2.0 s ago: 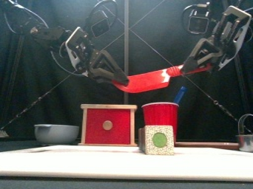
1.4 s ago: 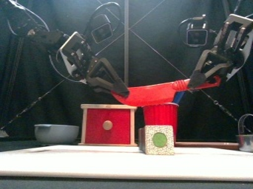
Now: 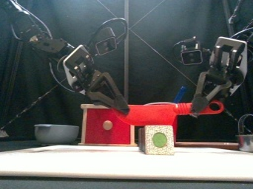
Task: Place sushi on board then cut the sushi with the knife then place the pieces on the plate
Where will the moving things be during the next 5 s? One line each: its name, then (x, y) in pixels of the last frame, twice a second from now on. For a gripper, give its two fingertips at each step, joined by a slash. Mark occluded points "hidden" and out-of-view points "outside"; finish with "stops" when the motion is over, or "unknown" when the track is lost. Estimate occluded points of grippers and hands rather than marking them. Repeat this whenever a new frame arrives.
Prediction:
red plastic knife: (165, 112) (165, 120) (166, 127) (166, 134) (165, 136) (163, 131) (165, 118) (168, 105) (168, 113) (168, 123) (168, 135)
left gripper: (128, 113)/(126, 111) (128, 121)/(126, 119) (128, 128)/(126, 126) (128, 134)/(126, 132) (127, 137)/(125, 135) (127, 132)/(125, 130) (128, 119)/(127, 117) (130, 107)/(128, 105) (129, 115)/(127, 113) (127, 125)/(126, 123) (125, 136)/(123, 134)
right gripper: (193, 113)/(195, 116) (194, 121)/(196, 123) (196, 128)/(198, 130) (196, 135)/(198, 137) (194, 138)/(196, 140) (193, 132)/(195, 134) (196, 117)/(197, 120) (198, 103)/(200, 107) (200, 111)/(202, 114) (202, 121)/(204, 124) (203, 134)/(205, 137)

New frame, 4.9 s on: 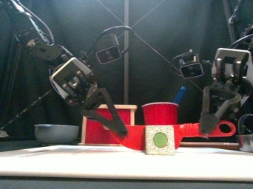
red plastic knife: (169, 135) (167, 136) (165, 127) (165, 106) (168, 106) (170, 110) (172, 112) (173, 114) (173, 121) (172, 122) (172, 107)
left gripper: (125, 136)/(123, 134) (125, 137)/(123, 135) (124, 128)/(122, 126) (125, 108)/(123, 106) (125, 108)/(123, 106) (125, 112)/(123, 110) (126, 112)/(125, 110) (126, 115)/(124, 113) (125, 123)/(124, 121) (125, 125)/(123, 123) (126, 108)/(124, 106)
right gripper: (204, 134)/(206, 137) (202, 135)/(204, 138) (198, 127)/(200, 130) (198, 104)/(200, 107) (204, 103)/(206, 107) (205, 107)/(207, 111) (208, 111)/(210, 115) (209, 114)/(211, 118) (210, 119)/(212, 123) (209, 119)/(211, 122) (206, 104)/(208, 107)

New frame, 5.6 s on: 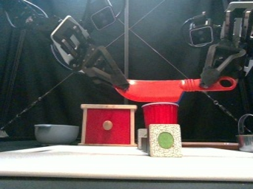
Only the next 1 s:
red plastic knife: (171, 89) (184, 100) (193, 108)
left gripper: (127, 89)/(126, 87) (125, 84)/(122, 84) (123, 80)/(119, 82)
right gripper: (203, 87)/(205, 90) (210, 95)/(212, 98) (216, 101)/(218, 104)

